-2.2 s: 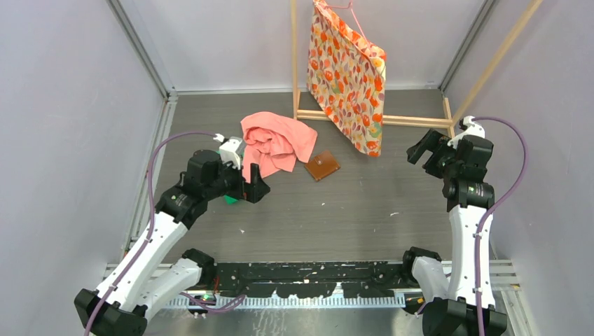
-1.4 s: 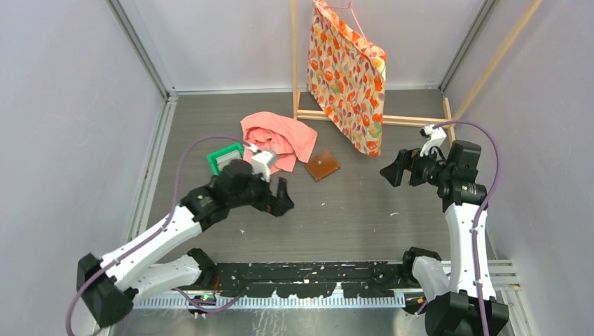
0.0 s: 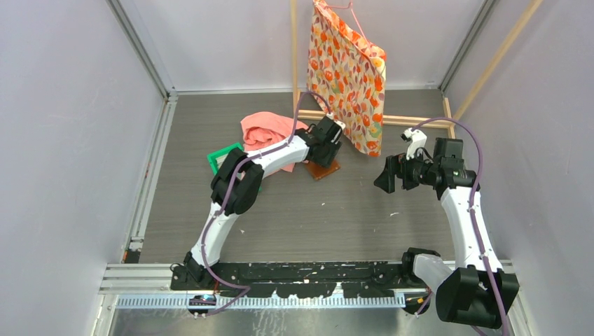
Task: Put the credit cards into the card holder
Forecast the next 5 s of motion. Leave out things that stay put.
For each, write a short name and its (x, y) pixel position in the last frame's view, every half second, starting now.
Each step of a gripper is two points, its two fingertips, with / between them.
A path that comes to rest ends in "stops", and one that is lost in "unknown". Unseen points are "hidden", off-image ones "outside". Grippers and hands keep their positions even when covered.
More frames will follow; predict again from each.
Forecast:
brown leather card holder: (322, 165) (321, 166) (321, 178) (325, 200) (331, 202) stops
robot's left gripper: (318, 160)/(328, 165) (319, 160)/(320, 160) (311, 173)/(312, 174) (315, 206)/(316, 206) (322, 207)/(323, 206) (323, 204)/(324, 204) (319, 209)/(319, 209) (315, 212)/(316, 212) (302, 219)/(302, 219) (299, 216)/(299, 215) (287, 217)/(294, 216)
robot's right gripper: (376, 182)/(396, 175) (376, 182)/(396, 175) (364, 191)/(380, 179) (340, 208)/(350, 198) (329, 213)/(339, 202) (330, 213)/(337, 204) (332, 210)/(337, 203) (335, 204)/(335, 204) (343, 197)/(343, 197) (355, 196)/(356, 195) (354, 202)/(358, 200)

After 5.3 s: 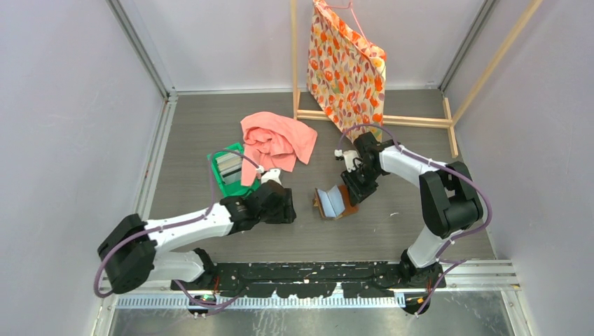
brown leather card holder: (335, 201) (332, 203) (329, 205) (326, 206) (323, 205) (320, 205) (320, 205) (323, 205) (323, 206) (320, 208) (318, 210)
robot's left gripper: (280, 214)/(295, 214) (308, 203)/(319, 204) (318, 204)/(327, 205) (319, 205)/(320, 205) (309, 207)/(309, 207) (307, 208)/(309, 208) (326, 202)/(333, 201) (329, 202)/(335, 200) (329, 202)/(333, 201) (318, 209)/(322, 208) (309, 210)/(313, 209)
robot's right gripper: (352, 205)/(358, 201) (348, 203)/(355, 198) (346, 204)/(350, 201) (340, 207)/(342, 206) (342, 206)/(348, 203) (343, 207)/(349, 203) (335, 208)/(342, 205) (342, 193)/(349, 191) (337, 203)/(337, 203) stops

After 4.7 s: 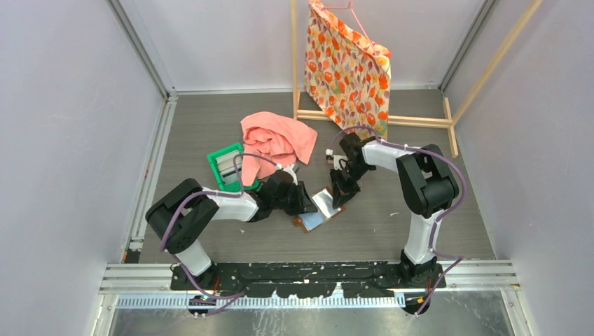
brown leather card holder: (318, 210) (317, 209) (314, 209) (311, 210) (309, 211) (308, 211) (308, 211) (312, 210) (320, 210) (328, 213) (336, 216)
robot's left gripper: (312, 209)/(316, 209) (306, 209)/(311, 209) (301, 200)/(310, 201) (301, 201)/(309, 202) (297, 201)/(305, 202) (289, 212)/(290, 212) (304, 205)/(305, 205) (320, 202)/(322, 202) (326, 202)/(328, 202) (336, 212)/(340, 212) (337, 217)/(340, 218)
robot's right gripper: (335, 207)/(335, 207) (331, 207)/(334, 207) (328, 203)/(331, 202) (328, 203)/(331, 200) (329, 204)/(332, 200) (326, 206)/(329, 202) (326, 205)/(329, 201) (325, 204)/(328, 200) (326, 198)/(329, 196) (330, 194)/(333, 192) (342, 199)/(345, 195)

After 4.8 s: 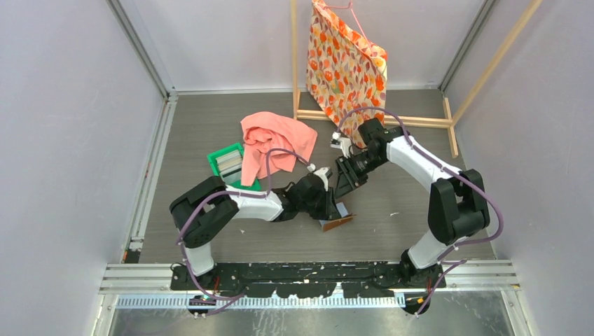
brown leather card holder: (336, 216) (336, 217) (335, 224) (327, 218) (327, 213) (335, 212) (335, 203) (336, 196) stops
robot's left gripper: (338, 217)/(341, 217) (336, 218)/(339, 219) (334, 226)/(336, 226) (325, 217)/(329, 218) (328, 214)/(331, 214) (335, 205)/(341, 205) (331, 197)/(338, 196) (332, 195)/(340, 194) (323, 195)/(331, 195) (327, 209)/(333, 211) (325, 212)/(330, 212)
robot's right gripper: (336, 196)/(339, 194) (353, 230)/(352, 209) (347, 215)/(347, 214) (330, 198)/(329, 195) (344, 200)/(346, 178) (340, 200)/(349, 189) (347, 198)/(356, 191) (350, 185)/(350, 185) (345, 195)/(345, 195) (351, 193)/(351, 193) (354, 192)/(355, 192)

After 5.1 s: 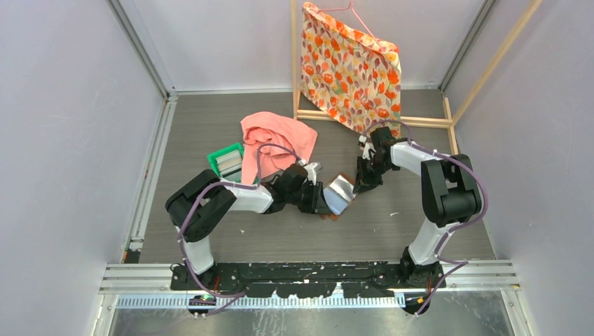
brown leather card holder: (338, 196) (328, 189) (315, 189) (314, 191) (323, 182) (319, 190) (314, 199) (311, 204) stops
robot's left gripper: (324, 211)/(329, 211) (316, 202)/(321, 203) (305, 199)/(312, 200) (317, 183)/(323, 184) (325, 183)/(330, 184) (317, 197)/(324, 199) (319, 186)/(327, 190) (305, 188)/(315, 192) (239, 152)/(260, 158) (219, 149)/(238, 163) (238, 159)/(256, 167)
robot's right gripper: (354, 193)/(355, 193) (346, 188)/(351, 189) (342, 188)/(347, 188) (344, 190)/(348, 188) (345, 187)/(350, 184) (345, 186)/(348, 180) (344, 190)/(346, 184) (345, 196)/(347, 187) (344, 188)/(346, 176) (344, 194)/(346, 182) (344, 194)/(346, 183)

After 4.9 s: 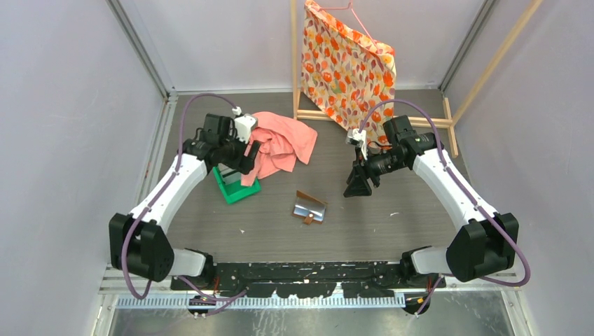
robot's left gripper: (235, 157)/(254, 167) (252, 176)/(253, 176) (279, 142)/(280, 142) (270, 137)/(281, 139) (220, 162)/(235, 179) (224, 155)/(237, 171) (230, 163)/(240, 175) (231, 165)/(238, 175) (230, 165)/(234, 170) (229, 163)/(231, 165) (230, 161)/(231, 162)

